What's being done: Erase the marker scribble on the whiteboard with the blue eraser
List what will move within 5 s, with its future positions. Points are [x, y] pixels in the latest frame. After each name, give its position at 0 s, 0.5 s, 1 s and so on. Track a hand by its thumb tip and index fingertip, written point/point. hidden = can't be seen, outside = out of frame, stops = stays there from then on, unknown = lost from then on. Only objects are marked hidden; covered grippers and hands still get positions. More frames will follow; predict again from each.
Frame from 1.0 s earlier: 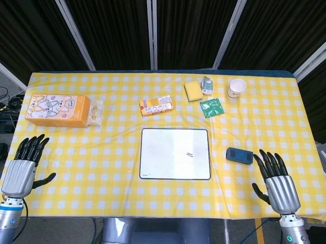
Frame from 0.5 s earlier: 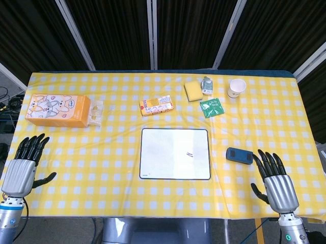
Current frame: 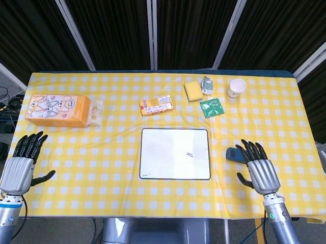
blue eraser: [239, 156] [239, 156] [239, 156] [239, 156] [239, 156] [239, 155] [237, 152] [221, 148] [189, 150] [177, 152] [181, 151]
right robot hand: [237, 173]/[236, 145] [225, 163]/[223, 139] [226, 162]/[225, 143] [229, 162]/[230, 142] [233, 162]/[235, 144] [234, 162]/[236, 146] [232, 158]/[235, 144] [216, 154]/[218, 139] [186, 157]/[186, 141] [173, 159]/[173, 143] [177, 158]/[177, 143]

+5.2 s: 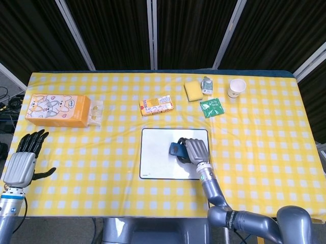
blue eraser: [182, 151] [185, 151] [170, 156] [192, 148] [185, 152] [183, 154] [188, 154] [187, 156] [203, 146] [219, 146] [223, 149]
right robot hand: [179, 158]/[179, 142] [181, 158]/[181, 143] [166, 163]/[165, 147] [188, 154]/[189, 139] [182, 159]/[182, 143] [179, 160]/[180, 145] [184, 160]/[184, 144] [183, 162]/[183, 147] [199, 153]/[200, 137] [215, 153]/[216, 138] [225, 159]/[226, 136]

